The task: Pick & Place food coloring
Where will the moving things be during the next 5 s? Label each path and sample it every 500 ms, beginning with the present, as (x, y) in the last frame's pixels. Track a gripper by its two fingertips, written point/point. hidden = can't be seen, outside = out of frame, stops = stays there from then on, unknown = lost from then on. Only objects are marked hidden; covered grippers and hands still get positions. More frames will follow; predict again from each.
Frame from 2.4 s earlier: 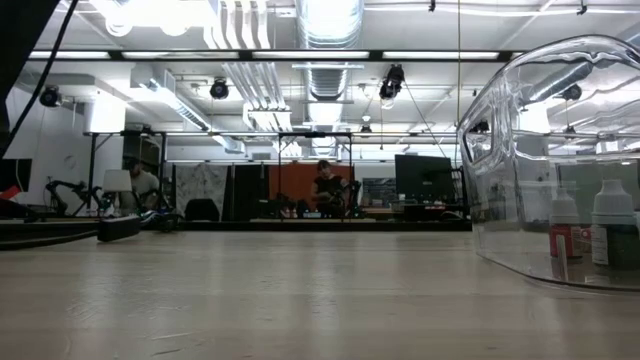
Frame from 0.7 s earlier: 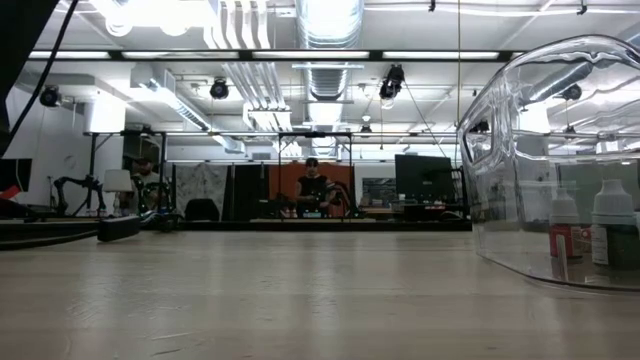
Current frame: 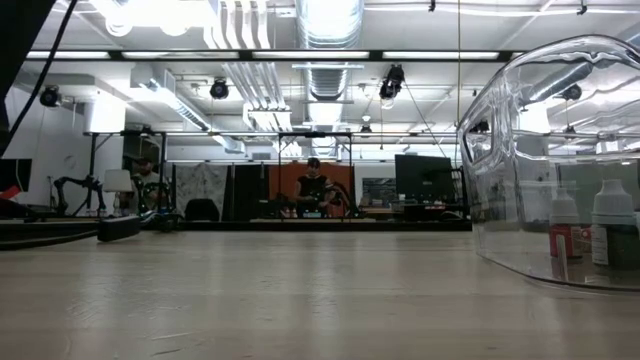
clear plastic bin: (560, 163) (560, 163) (560, 163) (560, 163) (560, 163) (558, 164) (550, 168) (542, 173) (535, 176) (532, 176) (529, 176)
dark blue food coloring bottle: hidden hidden hidden hidden hidden hidden hidden hidden (496, 104) (507, 157) (518, 210)
red food coloring bottle: (565, 225) (565, 225) (565, 225) (565, 225) (565, 225) (562, 225) (547, 225) (531, 225) (518, 225) (512, 224) (507, 224)
green food coloring bottle: (614, 225) (614, 225) (614, 225) (614, 225) (614, 225) (609, 225) (586, 225) (563, 225) (550, 227) (578, 240) (606, 252)
left gripper: outside outside outside outside outside (492, 31)/(507, 14) (490, 64)/(513, 45) (489, 97)/(519, 75) (489, 122)/(526, 96) (496, 110)/(537, 76) (503, 98)/(548, 57)

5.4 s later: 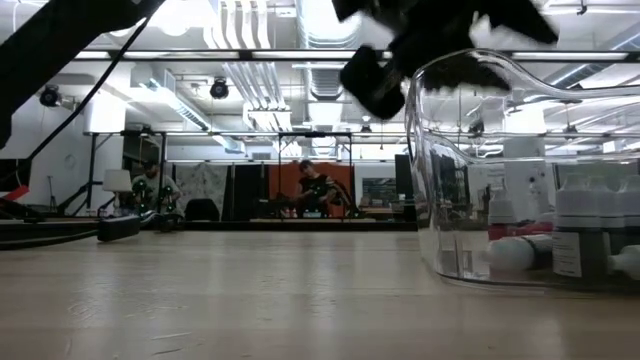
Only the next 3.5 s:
left gripper: (509, 88)/(557, 41) outside outside outside outside outside outside (154, 46)/(134, 21)

